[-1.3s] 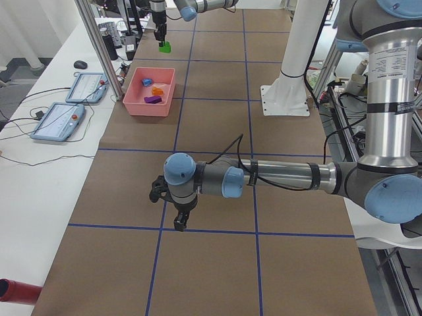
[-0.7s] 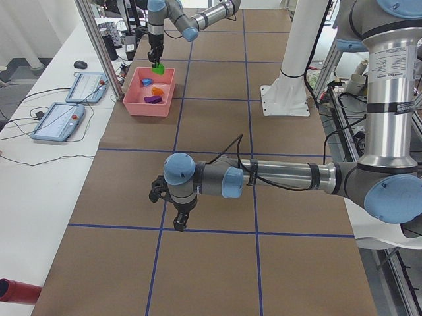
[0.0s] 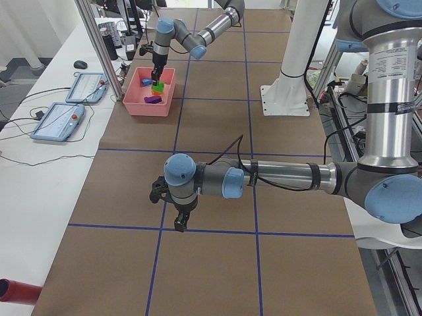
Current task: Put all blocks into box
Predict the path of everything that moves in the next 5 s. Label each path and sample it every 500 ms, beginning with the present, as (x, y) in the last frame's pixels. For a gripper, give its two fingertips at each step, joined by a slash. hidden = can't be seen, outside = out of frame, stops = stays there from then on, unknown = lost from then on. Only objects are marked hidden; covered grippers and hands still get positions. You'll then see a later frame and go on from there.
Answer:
green block: (158, 87) (160, 97) (161, 103) stops
robot's left gripper: (184, 227)/(193, 204) (184, 227)/(193, 205) (185, 227)/(193, 205) (191, 235)/(199, 212) (187, 234)/(195, 212) (189, 237)/(196, 214) (190, 239)/(197, 215) (190, 240)/(198, 216) (189, 236)/(197, 213) (193, 236)/(201, 213) (195, 237)/(203, 213)
robot's right gripper: (156, 85)/(158, 83) (155, 87)/(156, 84) (153, 87)/(156, 78) (156, 74)/(158, 64) (166, 51)/(165, 44) (180, 29)/(177, 23) (194, 12)/(192, 6) (216, 8)/(215, 2) stops

